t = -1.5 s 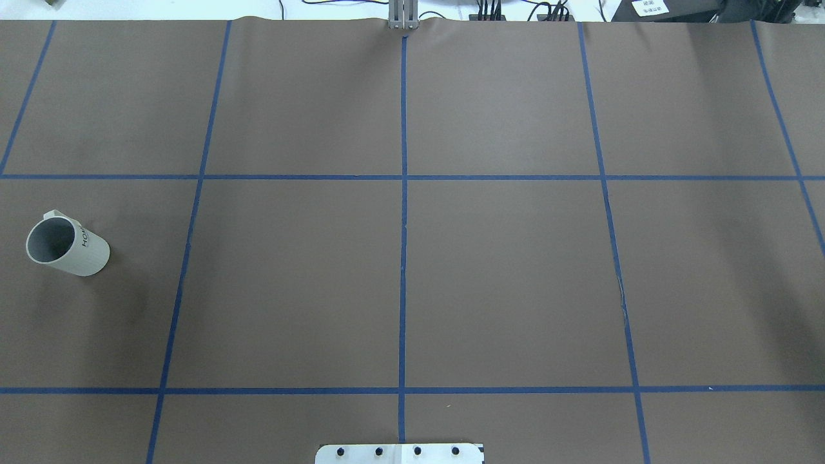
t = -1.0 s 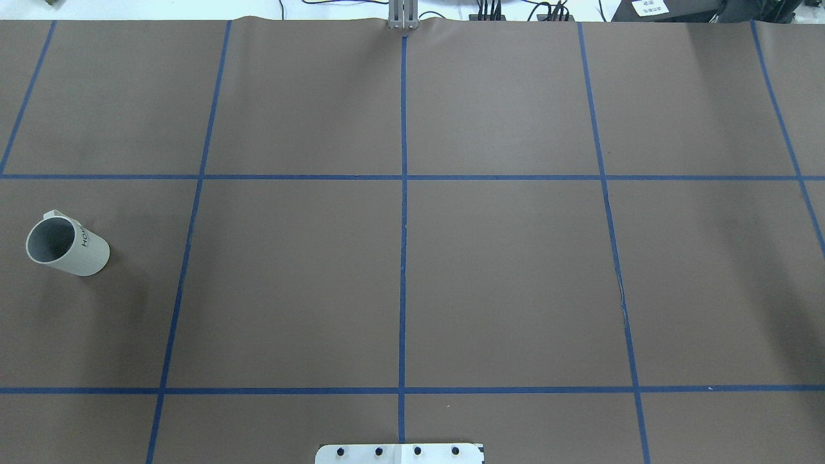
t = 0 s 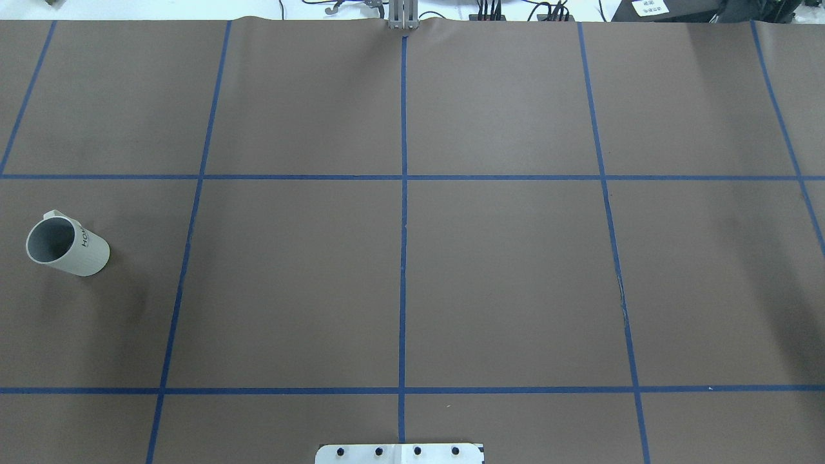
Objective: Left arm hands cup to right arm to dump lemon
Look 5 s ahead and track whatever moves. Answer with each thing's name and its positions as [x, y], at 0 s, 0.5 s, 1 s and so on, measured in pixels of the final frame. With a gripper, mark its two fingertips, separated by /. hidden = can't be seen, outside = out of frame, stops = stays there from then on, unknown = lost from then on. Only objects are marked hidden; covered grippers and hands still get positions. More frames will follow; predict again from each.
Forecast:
white mug: [68, 245] [68, 245] [68, 245] [68, 245] [68, 245] [68, 245] [68, 245] [90, 232] [154, 200] [230, 162] [299, 150]
robot's left gripper: outside outside outside/[30, 203] [8, 222]/[55, 225] outside/[38, 244] [4, 240]/[53, 242] [21, 241]/[55, 242] [56, 235]/[58, 235] [113, 182]/[115, 182] [195, 156]/[197, 155] [272, 151]/[274, 150]
robot's right gripper: outside outside outside outside outside outside outside outside outside [790, 163]/outside [689, 140]/[726, 122]

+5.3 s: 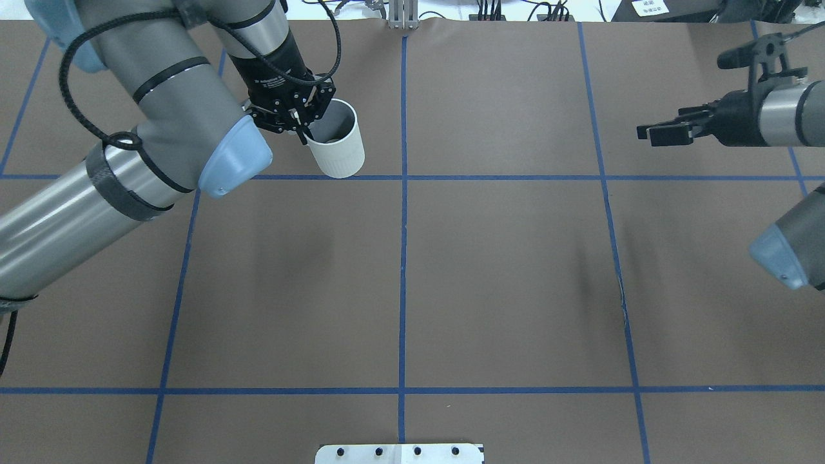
white mug: [335, 138] [378, 125] [406, 116] [419, 116] [430, 117] [438, 124] [444, 137] [451, 149] [456, 156] [461, 163] [463, 166]
robot's left gripper: [307, 139]/[309, 139] [352, 124]/[354, 123] [377, 117]/[379, 116] [395, 116]/[397, 115] [404, 119]/[406, 118] [413, 124]/[415, 124] [419, 142]/[421, 141] [425, 147]/[427, 147] [430, 156]/[432, 155] [435, 165]/[437, 164] [436, 167]/[438, 166]
robot's right gripper: [635, 133]/[673, 116] [554, 145]/[594, 125] [499, 162]/[541, 140] [458, 180]/[504, 157] [438, 188]/[486, 166] [433, 186]/[483, 171] stops

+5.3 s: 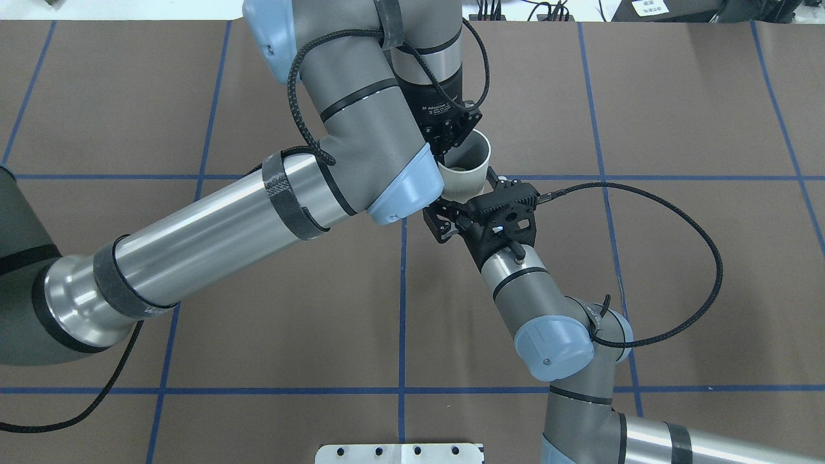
white mug: [463, 166] [462, 166] [461, 166] [463, 159] [555, 119] [675, 109] [767, 115] hidden hidden hidden hidden
robot's left gripper: [436, 167]/[438, 167] [437, 169]/[439, 168] [425, 169]/[452, 159] [380, 123]/[441, 97] [331, 94]/[391, 67] [320, 92]/[378, 68] [320, 94]/[378, 71] [320, 93]/[377, 71] [317, 88]/[372, 66] stops
robot's right gripper: [433, 186]/[484, 172] [434, 184]/[484, 171] [435, 184]/[482, 171] [437, 178]/[484, 166] [517, 128]/[567, 124] [641, 118]/[691, 120] [732, 129]/[776, 138] [804, 160]/outside outside outside outside

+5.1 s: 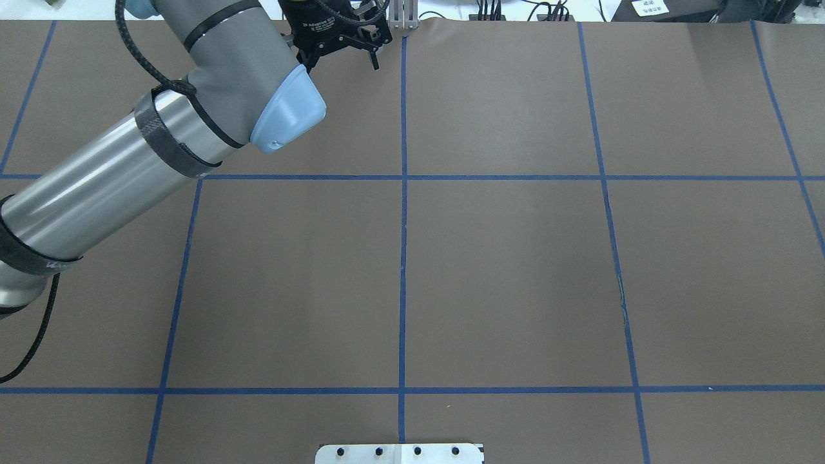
robot's left gripper: [317, 87]/[373, 66] [317, 87]/[373, 66] [315, 85]/[371, 64] [314, 82]/[370, 61] [307, 69]/[364, 47] [300, 57]/[357, 35] [296, 54]/[354, 32] stops

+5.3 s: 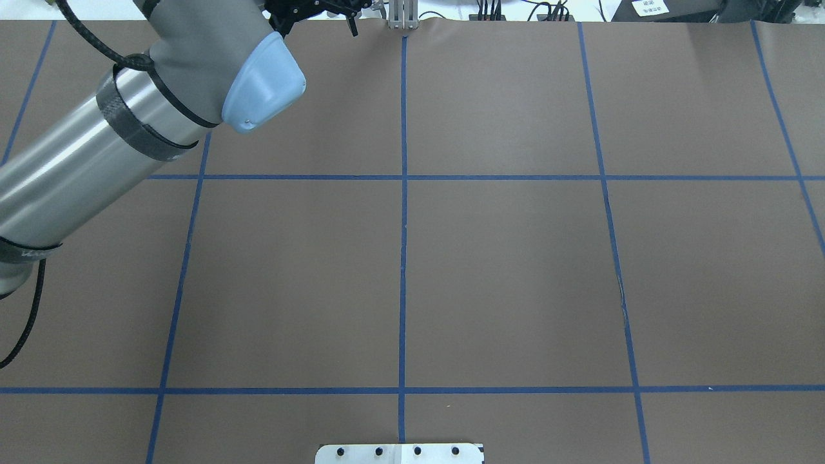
white mug: hidden hidden hidden [822, 110] [766, 91] [636, 86] [550, 101] [519, 110] [487, 118] [471, 125] [465, 129]
robot's left gripper: [292, 55]/[351, 33] [292, 55]/[351, 32] [294, 58]/[353, 36] [295, 64]/[354, 42] [304, 73]/[363, 51] [313, 73]/[372, 51] [339, 60]/[397, 39] [383, 75]/[440, 54] [410, 113]/[466, 90] [416, 117]/[470, 93] [420, 118]/[464, 97]
robot's right gripper: outside outside outside outside [746, 86]/[750, 113] [592, 89]/[623, 104] [515, 119]/[556, 120] [466, 132]/[511, 129] [452, 133]/[498, 131] [440, 139]/[487, 137] [433, 144]/[481, 141]

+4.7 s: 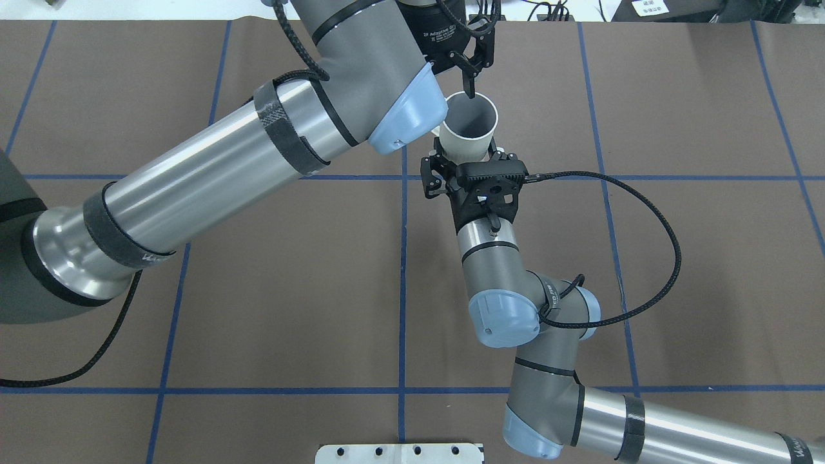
white mug: [468, 128] [463, 131] [460, 133] [460, 135] [460, 135] [460, 135] [460, 137] [457, 124] [402, 116] [301, 120] [199, 124]
robot's left gripper: [418, 116]/[469, 93] [421, 120]/[459, 102] [422, 134]/[456, 120] [425, 143]/[455, 131] [426, 143]/[452, 132] [430, 141]/[442, 136] [433, 140]/[435, 139] [433, 132]/[435, 132] [411, 83]/[413, 82] [322, 69]/[324, 69] [188, 103]/[190, 103]
robot's right gripper: [437, 141]/[485, 139] [431, 144]/[480, 142] [431, 146]/[479, 143] [430, 146]/[479, 144] [430, 146]/[478, 144] [430, 146]/[478, 144] [424, 152]/[478, 149] [423, 161]/[477, 157] [422, 160]/[476, 156] [435, 142]/[488, 136] [520, 108]/[569, 98]

